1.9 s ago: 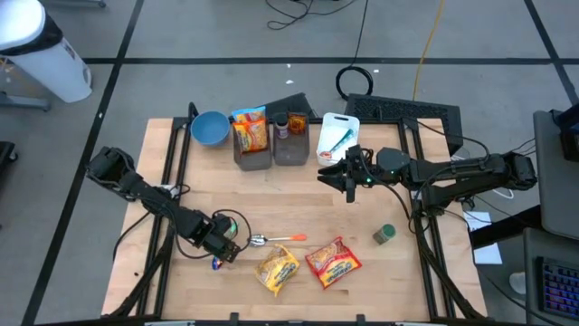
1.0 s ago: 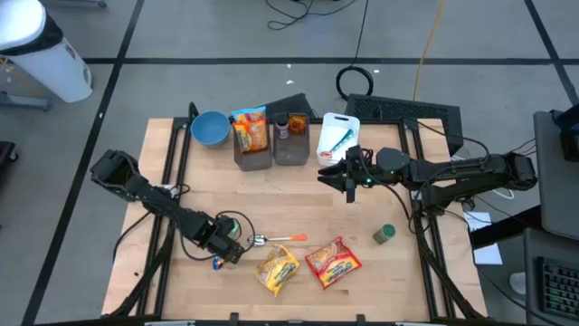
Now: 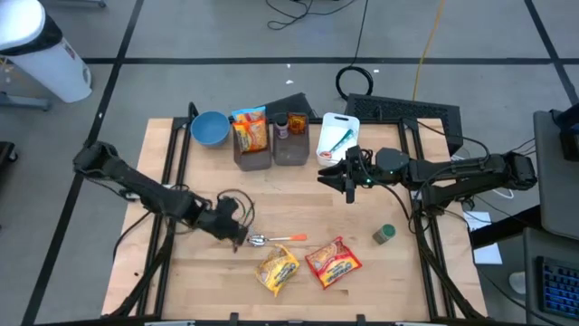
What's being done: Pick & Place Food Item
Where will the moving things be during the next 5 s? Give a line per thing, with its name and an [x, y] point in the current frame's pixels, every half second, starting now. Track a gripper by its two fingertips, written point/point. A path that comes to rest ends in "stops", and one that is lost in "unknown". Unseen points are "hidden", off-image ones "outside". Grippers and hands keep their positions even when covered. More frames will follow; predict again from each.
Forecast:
iridescent spoon with green handle: [238, 230] [251, 188] [261, 158] [263, 142] [265, 142] [266, 143] [270, 142] [278, 137] [286, 132] [292, 127] [292, 123]
robot's left gripper: [242, 233]/[243, 233] [261, 180]/[261, 180] [262, 146]/[262, 146] [268, 140]/[268, 140] [272, 139]/[272, 139] [272, 138]/[271, 138] [272, 139]/[272, 139] [275, 144]/[274, 144] [278, 147]/[274, 147] [255, 132]/[250, 138] [223, 128]/[223, 134]
robot's right gripper: [317, 178]/[318, 173] [318, 183]/[317, 177] [312, 190]/[313, 179] [283, 181]/[287, 165] [280, 169]/[285, 154] [277, 166]/[280, 155] [278, 161]/[279, 159] [278, 157]/[278, 157] [284, 150]/[284, 150] [312, 130]/[312, 130] [310, 123]/[310, 123]

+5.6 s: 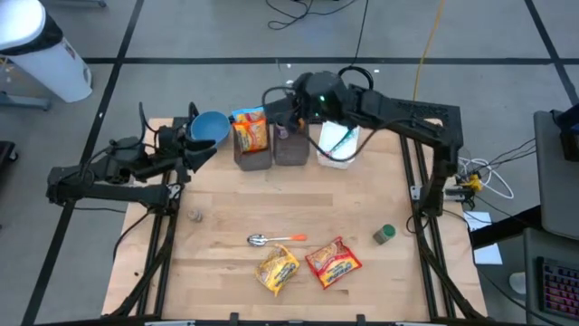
iridescent spoon with green handle: [293, 119] hidden hidden hidden hidden hidden hidden [327, 151] [327, 149] stops
robot's left gripper: [218, 142]/[219, 150] [219, 145]/[220, 153] [218, 142]/[220, 150] [219, 142]/[221, 150] [220, 143]/[222, 151] [221, 146]/[223, 154] [221, 147]/[223, 155] [221, 147]/[223, 155] [221, 147]/[223, 155] [221, 147]/[223, 155] [226, 149]/[228, 157]
robot's right gripper: [288, 96]/[288, 96] [288, 112]/[288, 112] [281, 109]/[281, 109] [266, 103]/[266, 103] [269, 110]/[269, 110] [297, 123]/[297, 123] [323, 131]/[323, 131] [334, 150]/[334, 150] [336, 150]/[336, 150] [340, 148]/[340, 148] [335, 148]/[335, 148]

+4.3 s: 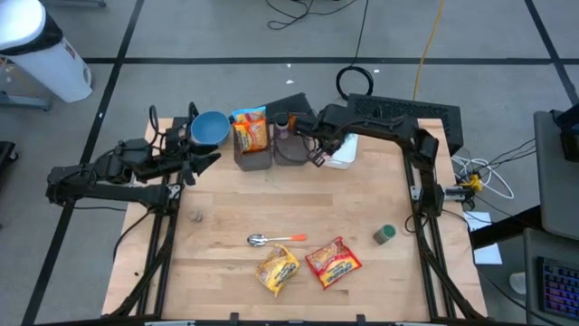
robot's left gripper: [221, 147]/[223, 155] [223, 148]/[226, 156] [226, 149]/[229, 157] [226, 150]/[229, 157] [226, 150]/[229, 157] [226, 149]/[229, 157] [226, 150]/[229, 157] [226, 145]/[228, 154] [218, 134]/[218, 142] [199, 120]/[198, 130] [234, 138]/[235, 145]
robot's right gripper: [336, 147]/[336, 147] [338, 148]/[338, 148] [333, 148]/[334, 147] [329, 147]/[329, 147] [326, 148]/[326, 147] [322, 149]/[324, 147] [319, 150]/[325, 145] [313, 127]/[321, 122] [297, 128]/[303, 120] [311, 152]/[313, 141] [342, 152]/[340, 147]

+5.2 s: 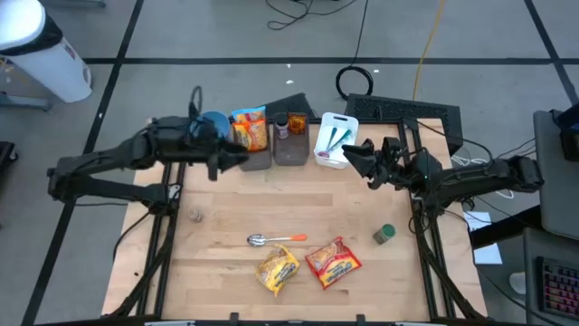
robot's left gripper: [249, 149]/[250, 157] [267, 165]/[265, 175] [253, 190]/[254, 199] [210, 205]/[213, 215] [186, 199]/[191, 211] [179, 205]/[185, 216] [180, 207]/[186, 219] [208, 218]/[210, 231] [232, 231]/[232, 246] [259, 243]/[262, 256] [243, 244]/[239, 261]
robot's right gripper: [343, 152]/[341, 147] [333, 159]/[334, 152] [325, 167]/[327, 158] [318, 169]/[320, 159] [316, 167]/[319, 159] [314, 170]/[317, 161] [314, 169]/[316, 161] [313, 167]/[315, 159] [307, 184]/[309, 176] [304, 208]/[303, 198] [298, 210]/[300, 201]

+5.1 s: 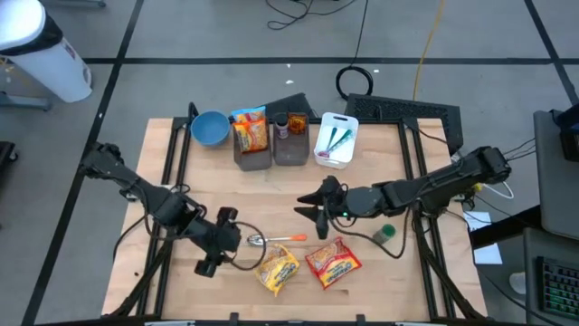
yellow noodle packet: [278, 269] [278, 269] [278, 269] [278, 269] [278, 269] [278, 269] [278, 269] [278, 270] [280, 269] [283, 268] [284, 258]
robot's left gripper: [239, 244]/[233, 261] [253, 252]/[249, 269] [258, 288]/[259, 304] [253, 304]/[260, 315] [244, 288]/[247, 290] [249, 279]/[257, 280] [248, 272]/[256, 273] [254, 278]/[263, 279] [257, 277]/[262, 277] [263, 273]/[264, 273] [273, 269]/[273, 269]
robot's right gripper: [295, 209]/[298, 201] [293, 216]/[296, 207] [304, 235]/[305, 225] [303, 242]/[303, 233] stops

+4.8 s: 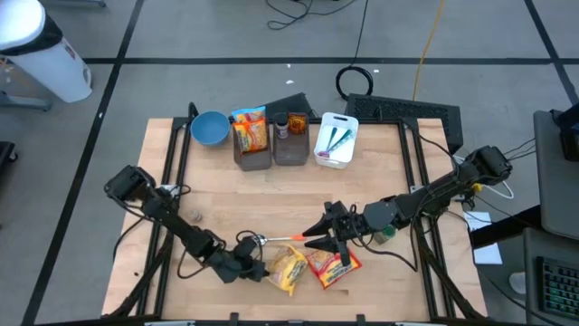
yellow noodle packet: [286, 268] [281, 243] [275, 217] [277, 192] [286, 174] [285, 180] [287, 185] [290, 189] [291, 191] [291, 194] [290, 196]
robot's left gripper: [269, 275]/[269, 275] [276, 247]/[276, 247] [278, 210]/[278, 210] [282, 183]/[282, 183] [286, 170]/[286, 170] [286, 173]/[286, 173] [287, 179]/[287, 179] [287, 183]/[287, 183] stops
robot's right gripper: [304, 244]/[303, 235] [304, 243]/[302, 234] [303, 224]/[304, 209] [296, 209]/[301, 192] [292, 199]/[300, 186] [293, 187]/[302, 174] [291, 188]/[299, 175] [292, 191]/[296, 182] [293, 190]/[295, 185] [290, 196]/[294, 188] [290, 196]/[294, 188]

